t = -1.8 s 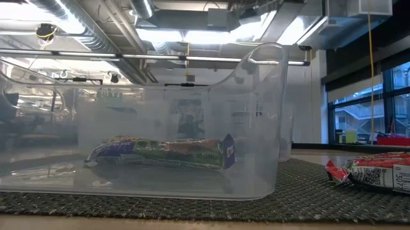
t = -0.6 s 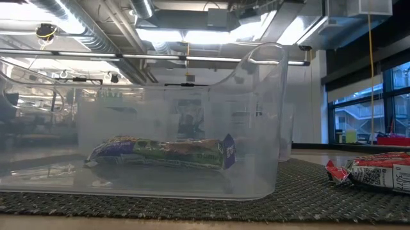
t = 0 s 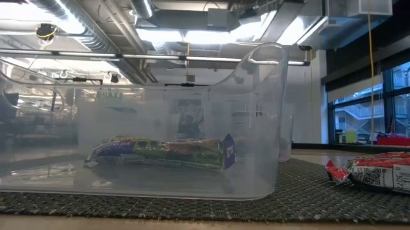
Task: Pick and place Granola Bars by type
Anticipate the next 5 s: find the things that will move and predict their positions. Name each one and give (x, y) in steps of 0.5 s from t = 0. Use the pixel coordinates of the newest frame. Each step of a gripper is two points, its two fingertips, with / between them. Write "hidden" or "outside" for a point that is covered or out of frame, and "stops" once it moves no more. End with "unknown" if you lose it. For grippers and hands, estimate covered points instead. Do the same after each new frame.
red granola bar: (381, 171) (381, 171) (381, 171) (381, 171) (381, 171) (381, 171) (381, 171) (381, 171) (385, 165) (355, 120) (300, 68)
robot's right gripper: outside (193, 27)/(196, 34) (237, 100)/(241, 102) (240, 112)/(246, 114) (241, 49)/(244, 60) (402, 20)/(368, 49) outside outside outside (403, 112)/(393, 115) (258, 85)/(262, 87)

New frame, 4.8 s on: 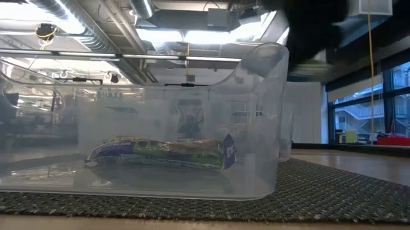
robot's right gripper: (285, 74)/(287, 77) (238, 96)/(243, 98) (246, 115)/(251, 116) (240, 114)/(252, 117) (293, 67)/(303, 81) outside outside outside outside outside outside

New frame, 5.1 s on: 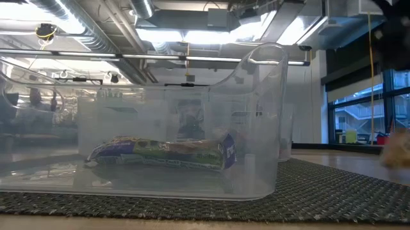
robot's right gripper: outside (336, 30)/(344, 42) outside outside outside outside outside outside outside outside outside

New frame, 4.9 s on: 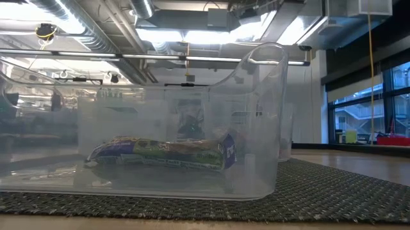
robot's left gripper: outside outside (191, 9)/(192, 2) (166, 77)/(170, 74) (163, 117)/(168, 117) (160, 129)/(165, 131) (162, 112)/(172, 112) (185, 78)/(196, 72) (190, 119)/(201, 114) (184, 137)/(195, 133) (176, 140)/(187, 137)
robot's right gripper: outside outside outside (238, 35)/(249, 46) (238, 63)/(247, 70) (235, 63)/(244, 69) (234, 62)/(242, 69) (246, 71)/(254, 76) (249, 76)/(257, 79) stops

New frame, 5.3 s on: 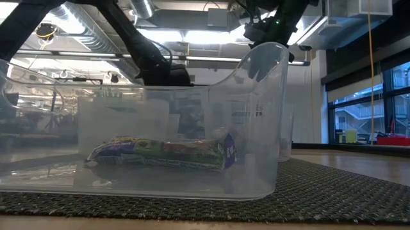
green and purple granola bar: hidden hidden hidden hidden hidden hidden hidden hidden hidden (190, 36) (156, 27)
robot's left gripper: (166, 143)/(177, 140) (164, 131)/(173, 130) (177, 112)/(175, 115) (181, 111)/(178, 114) (187, 121)/(183, 125) (183, 137)/(177, 141) (185, 140)/(180, 145) (182, 141)/(180, 143) (184, 97)/(183, 99) (198, 26)/(198, 22) outside

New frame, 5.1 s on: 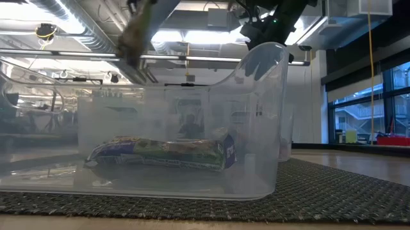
green and purple granola bar: (147, 24) (100, 100) (108, 118) (101, 141) (94, 153) stops
robot's left gripper: outside (135, 75)/(133, 65) (140, 110)/(139, 102) (146, 106)/(145, 89) (190, 52)/(195, 36) (179, 57)/(185, 51) (173, 65)/(179, 63) (161, 75)/(168, 74) (155, 82)/(161, 81) stops
robot's right gripper: (247, 75)/(256, 79) (247, 75)/(256, 80) (249, 77)/(259, 81) (249, 77)/(259, 81) (251, 77)/(260, 81) (255, 81)/(261, 81) (240, 86)/(241, 86) (219, 108)/(223, 109) (206, 123)/(211, 125) (207, 129)/(213, 132) (221, 141)/(227, 142)

